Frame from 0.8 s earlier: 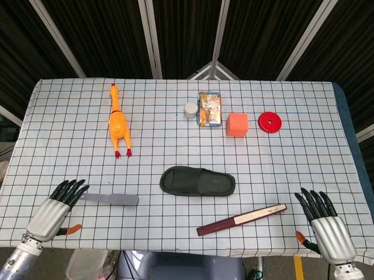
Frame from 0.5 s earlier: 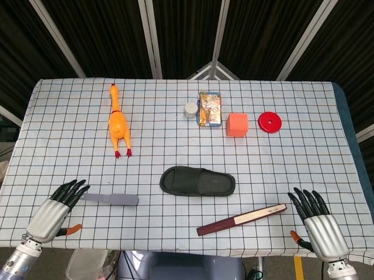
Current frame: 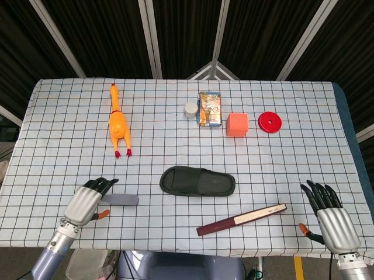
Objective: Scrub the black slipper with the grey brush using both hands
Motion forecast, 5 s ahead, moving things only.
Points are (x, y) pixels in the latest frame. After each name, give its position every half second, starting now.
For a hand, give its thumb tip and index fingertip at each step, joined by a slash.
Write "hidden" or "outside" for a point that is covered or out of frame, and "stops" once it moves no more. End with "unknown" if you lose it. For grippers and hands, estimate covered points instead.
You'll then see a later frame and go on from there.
grey brush: (112, 199) (112, 199) (112, 199) (112, 199) (111, 199) (111, 202) (110, 199) (116, 192) (126, 182) (153, 167) (166, 171)
left robot hand: (109, 211)/(118, 180) (127, 208)/(136, 186) (125, 206)/(133, 186) (126, 206)/(134, 187) (127, 206)/(135, 189) (129, 206)/(133, 194) (128, 204)/(130, 194) (133, 197)/(134, 188) (143, 187)/(144, 180) (169, 173)/(169, 166) (182, 177)/(182, 170)
right robot hand: (300, 224)/(301, 185) (308, 219)/(311, 180) (307, 219)/(310, 180) (307, 220)/(310, 181) (307, 220)/(309, 181) (308, 221)/(311, 181) (309, 220)/(311, 181) (305, 220)/(307, 181) (293, 218)/(291, 183) (251, 216)/(235, 194) (220, 227)/(201, 208)

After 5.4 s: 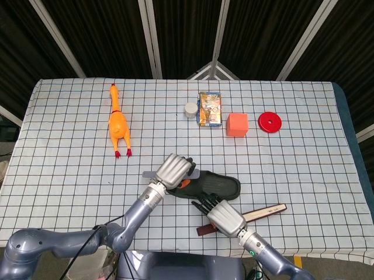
grey brush: (174, 174) (175, 174) (178, 175) (173, 176) (169, 176) (175, 175) (170, 176) (165, 174) (148, 183) (123, 201) (108, 204)
left robot hand: (190, 180)/(189, 174) (192, 180)/(191, 174) (195, 182)/(195, 176) (189, 183)/(189, 177) (186, 182)/(186, 176) (192, 182)/(192, 176) (187, 181)/(186, 176) (181, 179)/(180, 174) (165, 189)/(164, 183) (141, 207)/(146, 200) (128, 212)/(135, 204)
right robot hand: (209, 220)/(192, 202) (207, 220)/(189, 201) (207, 222)/(188, 203) (206, 223)/(187, 204) (206, 223)/(187, 205) (205, 223)/(187, 205) (205, 224)/(186, 206) (207, 220)/(189, 202) (236, 209)/(221, 185) (267, 204)/(257, 177) (281, 203)/(274, 174)

